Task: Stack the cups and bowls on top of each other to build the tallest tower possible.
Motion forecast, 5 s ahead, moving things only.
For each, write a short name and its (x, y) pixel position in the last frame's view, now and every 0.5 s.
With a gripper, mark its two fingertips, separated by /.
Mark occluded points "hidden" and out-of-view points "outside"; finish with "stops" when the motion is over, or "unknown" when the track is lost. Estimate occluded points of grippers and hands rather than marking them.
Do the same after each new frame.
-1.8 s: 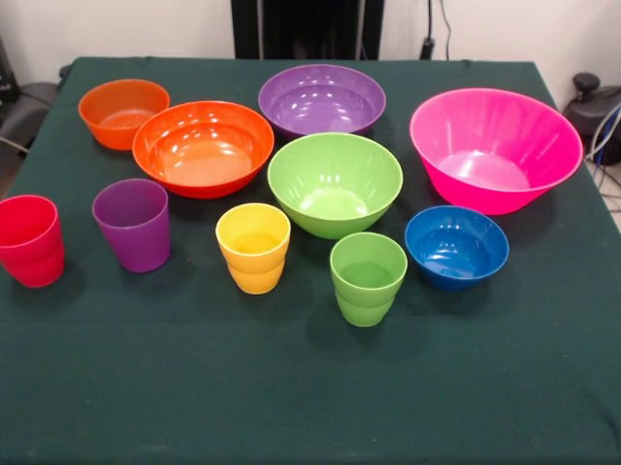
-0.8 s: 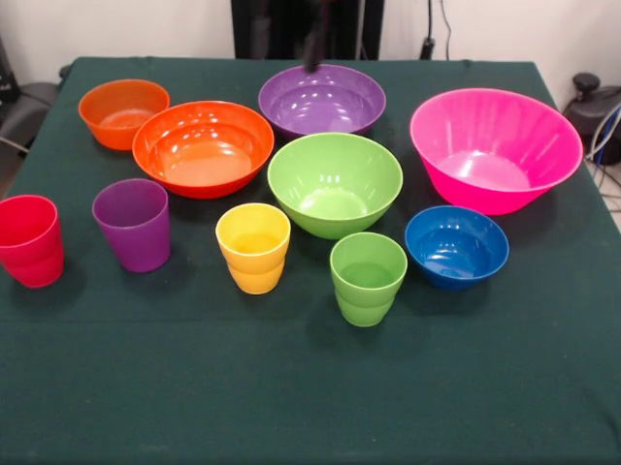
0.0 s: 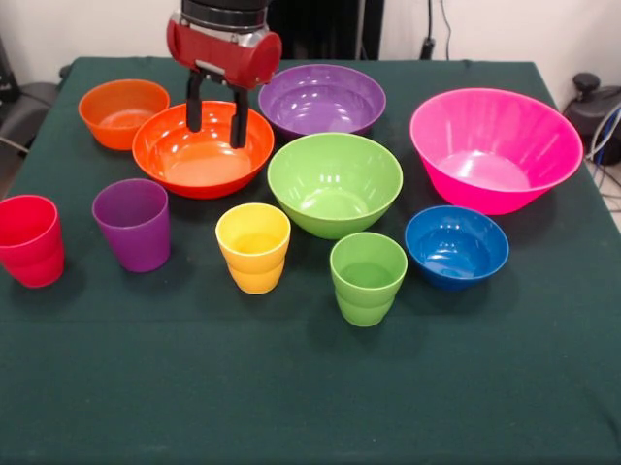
gripper: (230, 144)/(199, 132) (259, 150)/(227, 138) (300, 160)/(265, 149) (337, 180)/(301, 171) (344, 182)/(309, 173) (384, 182)/(348, 173) (397, 197)/(361, 187) (391, 218)/(358, 208) (403, 224)/(371, 214) (401, 223)/(369, 213) (401, 217)/(367, 206)

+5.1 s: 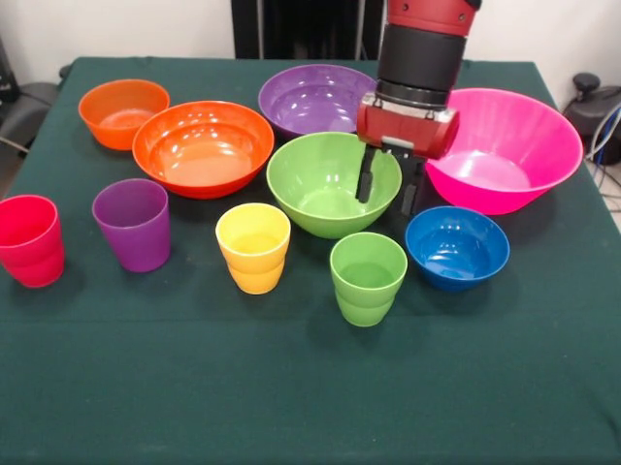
gripper: (402, 215)/(368, 204) (410, 209)/(376, 199) (407, 213)/(373, 203) (404, 215)/(371, 205) (399, 218)/(368, 208) (386, 215)/(373, 210) (376, 212)/(372, 211) (379, 213)/(368, 210) (388, 220)/(357, 209) stops

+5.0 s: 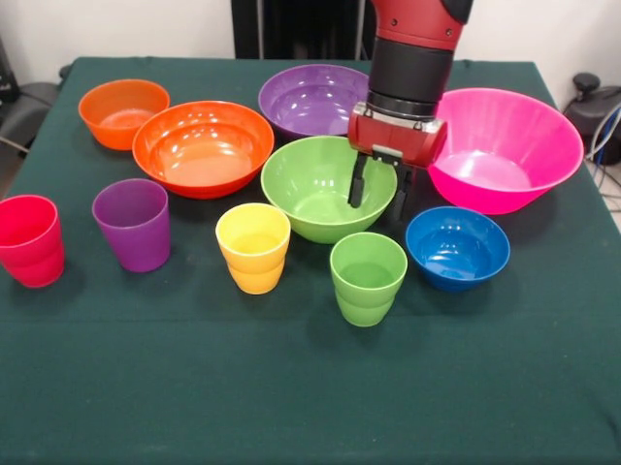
green bowl: (329, 189) (329, 189) (329, 189) (329, 189) (329, 189) (329, 189) (329, 189) (322, 189) (319, 189) stops
gripper: (393, 219)/(360, 208) (403, 214)/(369, 204) (405, 213)/(371, 203) (404, 214)/(370, 204) (401, 217)/(368, 207) (400, 218)/(368, 208) (398, 218)/(365, 208) (383, 214)/(376, 211) (378, 211)/(376, 210) stops

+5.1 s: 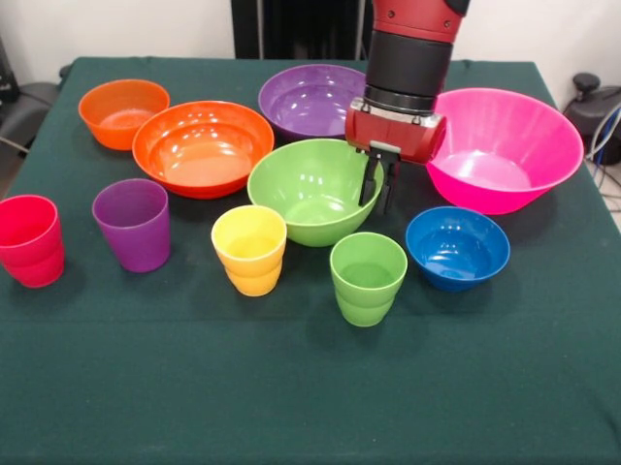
green bowl: (315, 192) (310, 197) (301, 200) (303, 201) (326, 202) (338, 199) (338, 196) (340, 191) (340, 187) (338, 184) (336, 174)
yellow cup: (249, 249) (241, 250) (233, 254) (233, 257) (244, 257) (252, 254) stops
gripper: (376, 212)/(373, 211) (370, 216)/(367, 216) (362, 213)/(359, 212) (367, 200)/(364, 200) (386, 193)/(386, 193) (388, 184)/(388, 184) (387, 174)/(387, 174) (392, 162)/(392, 162) (388, 153)/(388, 153) (380, 146)/(380, 146) (370, 129)/(370, 129)

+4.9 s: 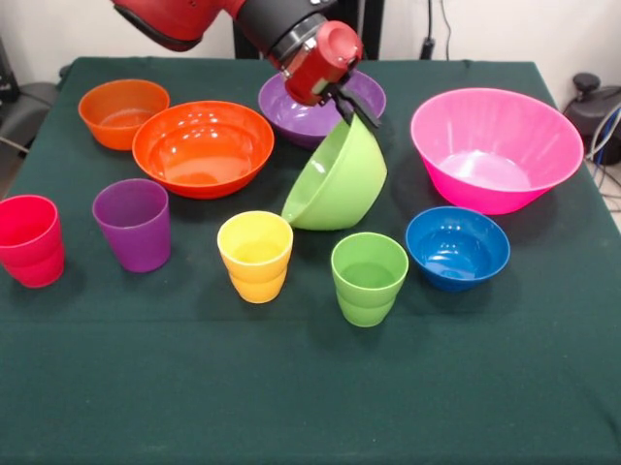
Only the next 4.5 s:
green bowl: (337, 176) (332, 164) (332, 156) (335, 155) (345, 150) (353, 140) stops
purple bowl: (322, 106) (320, 103) (320, 97) (320, 95) (320, 93) (320, 89) stops
gripper: (371, 131)/(371, 131) (361, 115)/(361, 115) (360, 109)/(360, 109) (361, 107)/(361, 107) (366, 99)/(366, 99) (367, 84)/(367, 84) (362, 83)/(362, 83) stops

